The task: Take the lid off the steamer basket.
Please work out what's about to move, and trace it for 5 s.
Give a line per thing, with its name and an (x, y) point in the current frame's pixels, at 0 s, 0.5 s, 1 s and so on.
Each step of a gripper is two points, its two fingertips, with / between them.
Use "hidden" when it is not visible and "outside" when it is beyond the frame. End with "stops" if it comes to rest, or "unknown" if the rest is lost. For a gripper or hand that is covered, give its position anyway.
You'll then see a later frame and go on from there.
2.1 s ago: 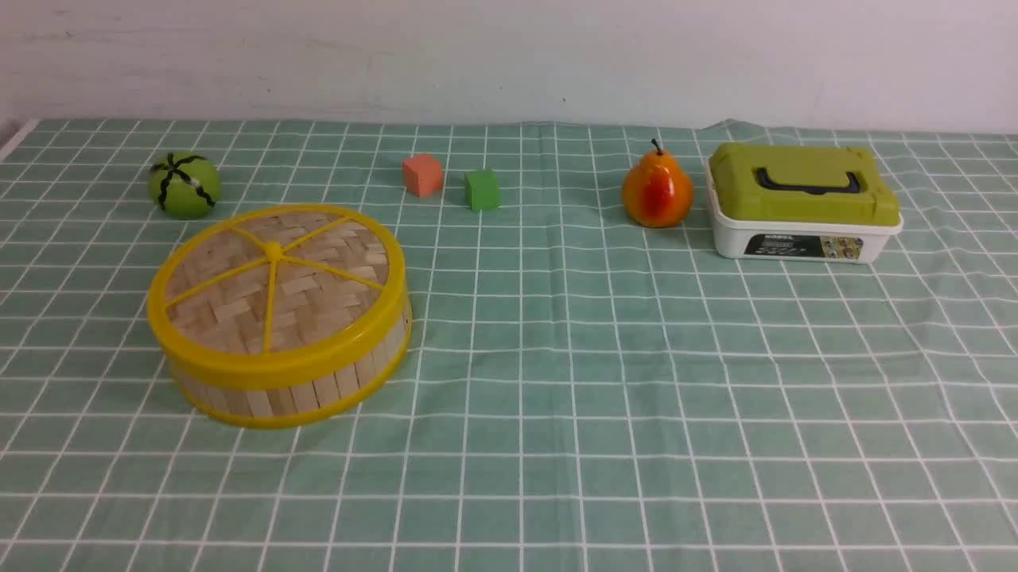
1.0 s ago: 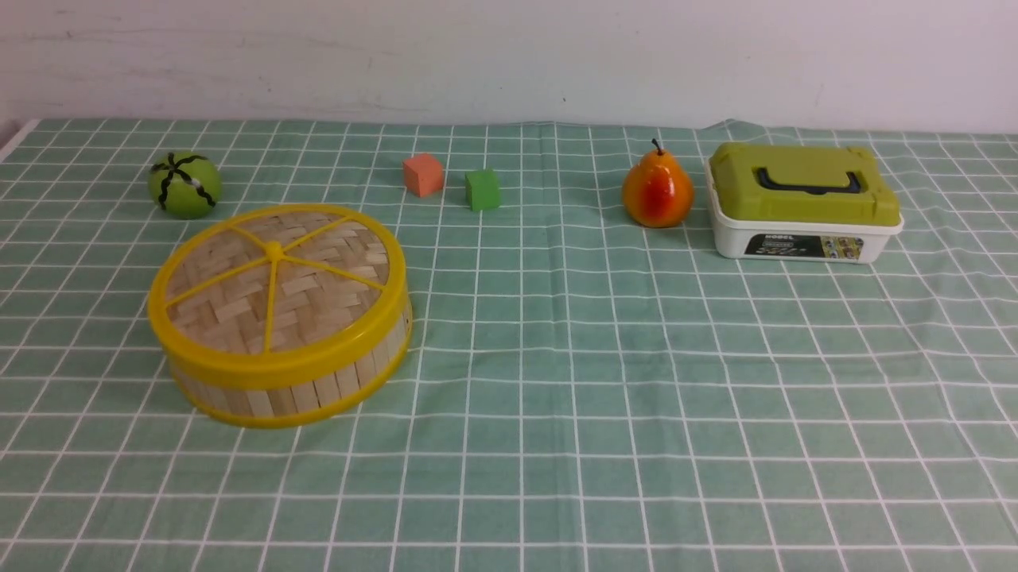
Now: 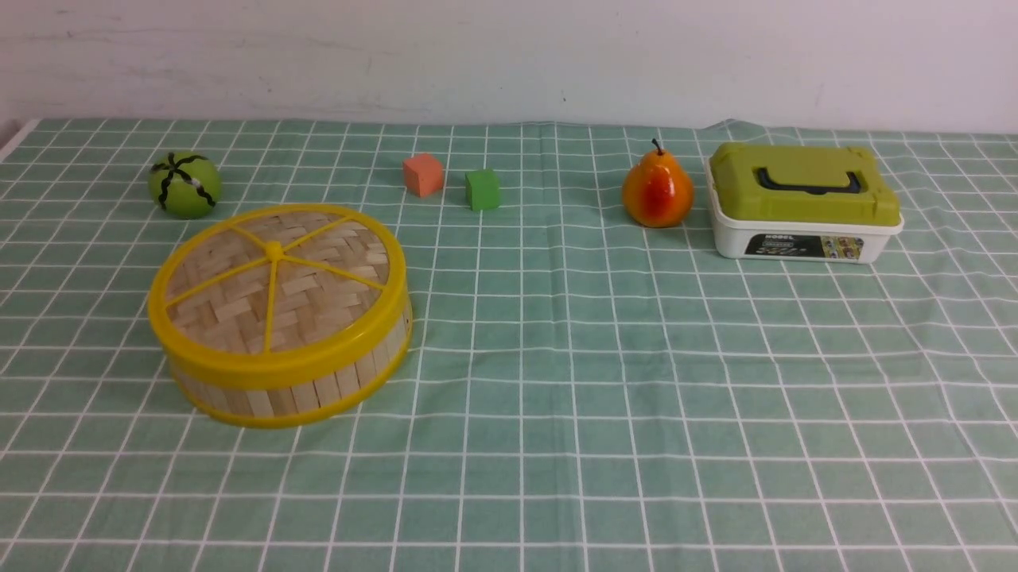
robot's left gripper: outside outside outside/(71, 546) outside (177, 292)/(177, 292) (239, 257)/(255, 253) (244, 244)/(300, 238) (248, 258)/(292, 255) (256, 252)/(290, 251) (259, 258)/(288, 256) (269, 232)/(283, 231)

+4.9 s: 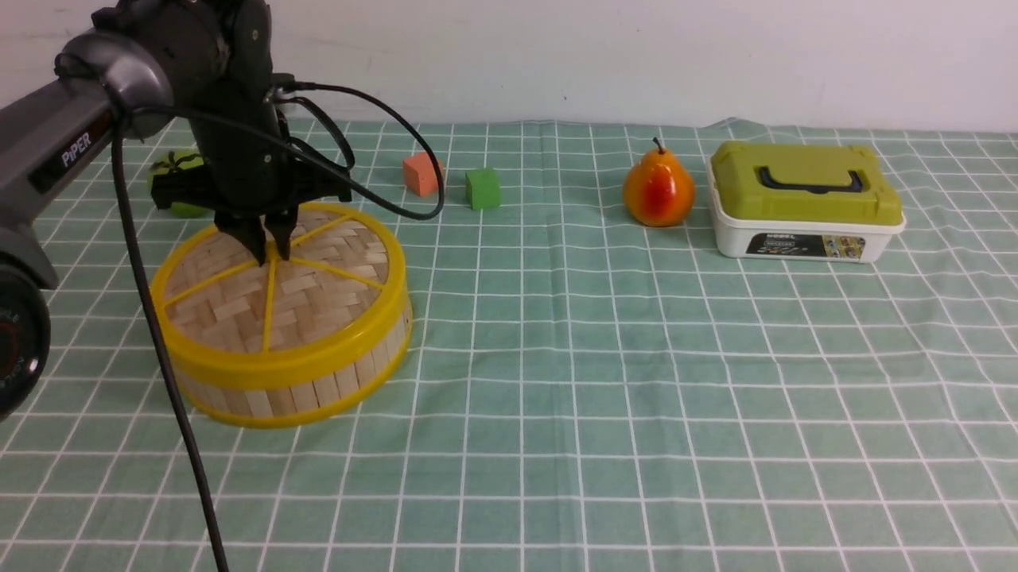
yellow-rimmed woven steamer lid: (277, 292) (246, 207) (2, 232) (4, 380) (17, 407) (22, 413) stops
robot's left gripper: (266, 250)/(281, 249) (245, 153)/(260, 152) outside outside outside/(16, 356) outside outside (9, 380)/(9, 380) outside (14, 433)/(14, 433) outside

